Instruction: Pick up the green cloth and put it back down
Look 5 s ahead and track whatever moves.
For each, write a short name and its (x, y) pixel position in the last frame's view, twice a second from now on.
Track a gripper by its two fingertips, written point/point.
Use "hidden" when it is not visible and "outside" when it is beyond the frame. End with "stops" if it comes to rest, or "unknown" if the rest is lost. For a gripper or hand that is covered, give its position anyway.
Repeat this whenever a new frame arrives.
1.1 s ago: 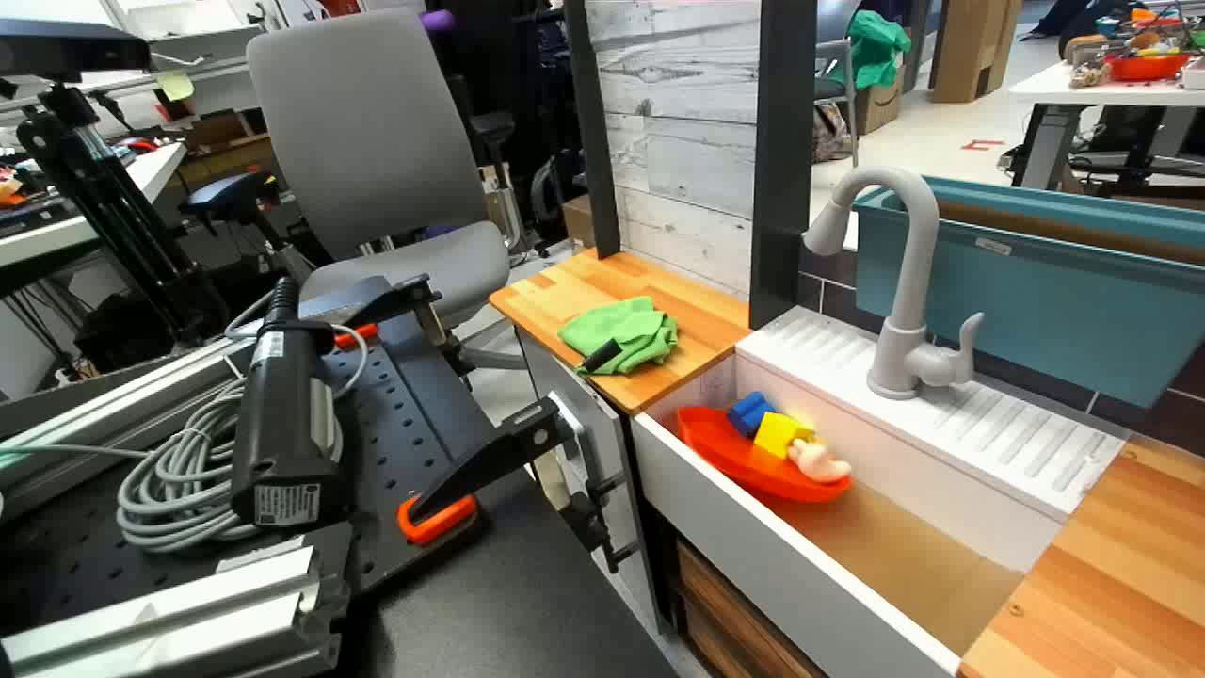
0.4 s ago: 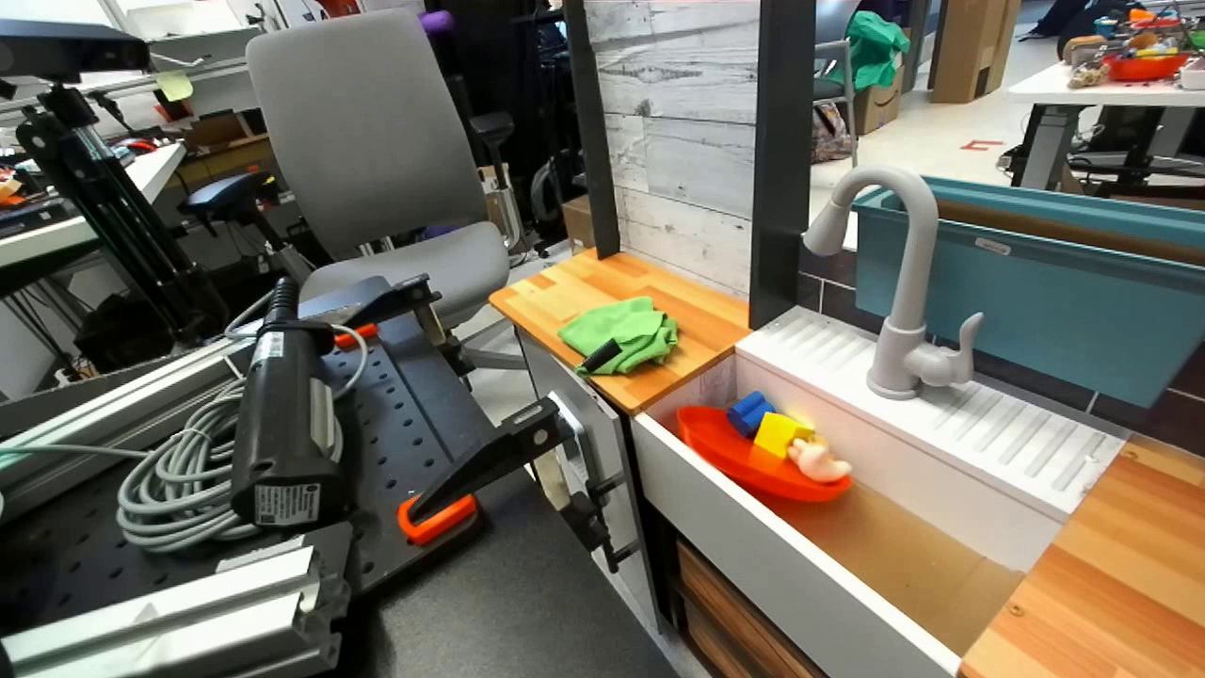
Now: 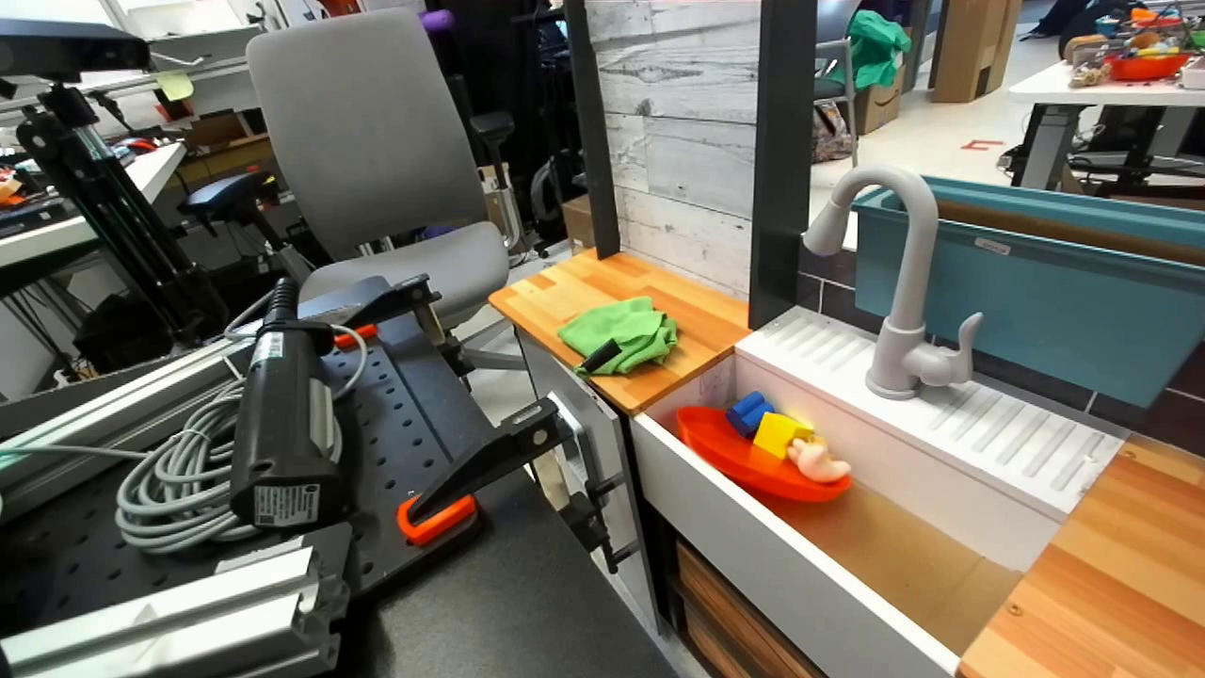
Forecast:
green cloth: (619, 335) (619, 335) (619, 335) (619, 335) (619, 335) (619, 335) (619, 336) (619, 339) (619, 338) (612, 315) (585, 239)
gripper: outside (477, 53)/(427, 60) (508, 37)/(462, 45) (567, 163)/(541, 142) (589, 280)/(569, 248) (611, 342)/(593, 309) (638, 350)/(618, 319) (644, 353)/(634, 336) (638, 346)/(638, 345) (618, 288)/(618, 287) (578, 157)/(578, 156)

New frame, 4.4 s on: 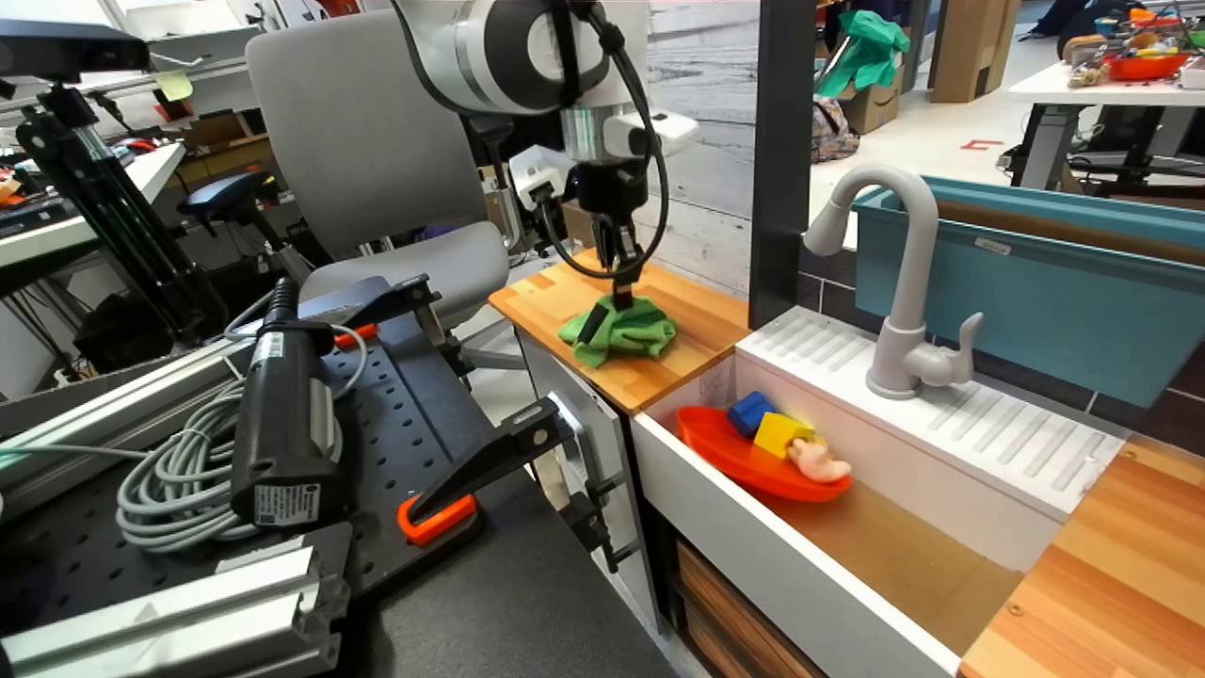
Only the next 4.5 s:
green cloth: (618, 330) (590, 254) (563, 179) (584, 159) (614, 146) (618, 195) (615, 266) (615, 316) (623, 325) (632, 334)
gripper: (624, 308)/(624, 307) (587, 184)/(587, 184) (545, 58)/(545, 58) outside outside (594, 124)/(594, 124) (603, 183)/(603, 183) (610, 202)/(609, 201) (622, 223)/(621, 222) (632, 250)/(629, 247)

